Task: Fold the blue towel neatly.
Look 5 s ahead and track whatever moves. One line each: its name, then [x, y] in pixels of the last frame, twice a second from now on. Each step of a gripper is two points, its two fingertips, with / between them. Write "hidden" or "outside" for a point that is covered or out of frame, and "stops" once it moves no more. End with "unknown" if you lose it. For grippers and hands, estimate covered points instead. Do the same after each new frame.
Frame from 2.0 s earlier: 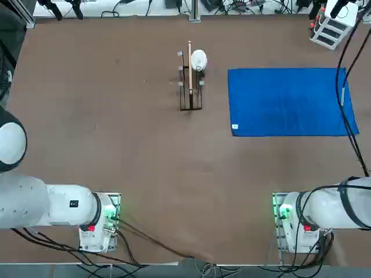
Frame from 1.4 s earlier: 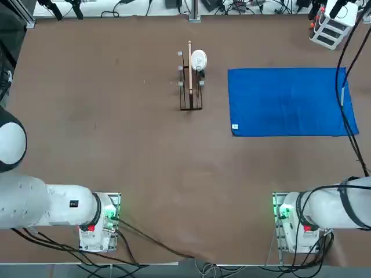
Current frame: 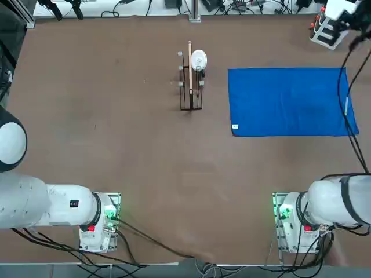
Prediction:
right gripper: [332, 44]/[351, 50] [347, 72]/[365, 81] [354, 101]/[368, 111] [353, 116]/[367, 127] [350, 123]/[363, 134] [350, 127]/[363, 138] [350, 129]/[362, 140] [351, 130]/[361, 138] [353, 131]/[358, 135] [353, 130]/[356, 133] [350, 114]/[352, 116]

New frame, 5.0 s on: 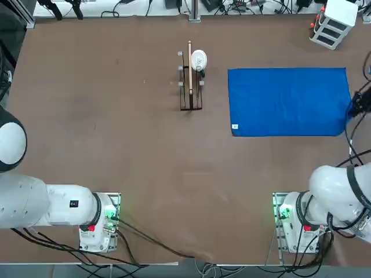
blue towel: [290, 102] [285, 102] [279, 102] [272, 102] [267, 103] [265, 103] [262, 103] [261, 102] stops
right gripper: [350, 114]/[352, 116] [334, 100]/[337, 102] [311, 101]/[314, 103] [287, 102]/[290, 104] [267, 105]/[270, 106] [256, 114]/[259, 114] [245, 121]/[248, 121] [238, 125]/[240, 126] [233, 129]/[235, 130] [229, 133]/[232, 134] [226, 133]/[231, 133]

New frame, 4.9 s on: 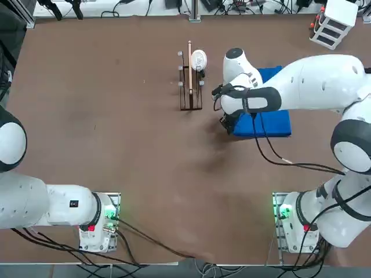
right gripper: [228, 134]/[231, 134] [222, 130]/[231, 131] [228, 103]/[240, 104] [235, 82]/[248, 84] [241, 80]/[252, 85] [243, 80]/[254, 86] [244, 80]/[254, 86] [245, 80]/[254, 86] [244, 81]/[254, 87] stops

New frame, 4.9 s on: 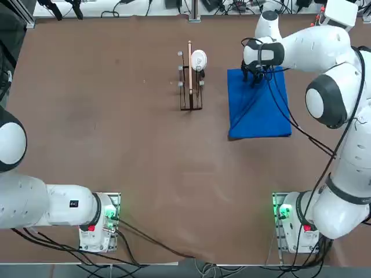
right gripper: [245, 82]/[252, 87] [246, 83]/[250, 86] [247, 83]/[249, 85] [246, 81]/[248, 82] [243, 75]/[246, 76] [239, 72]/[242, 73] [236, 70]/[238, 71] [233, 70]/[235, 71] [230, 70]/[232, 71] stops

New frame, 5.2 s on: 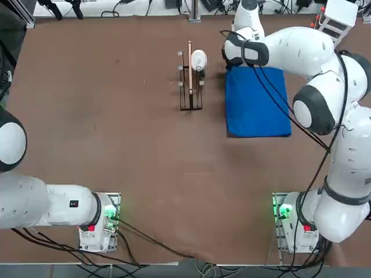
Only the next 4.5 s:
right gripper: [227, 69]/[230, 71] [226, 67]/[229, 68] [227, 61]/[233, 63] [228, 54]/[239, 57] [237, 44]/[253, 47] [271, 26]/[289, 26] [298, 13]/[319, 12] [313, 11]/[335, 10] [323, 12]/[346, 12] [331, 13]/[354, 13]

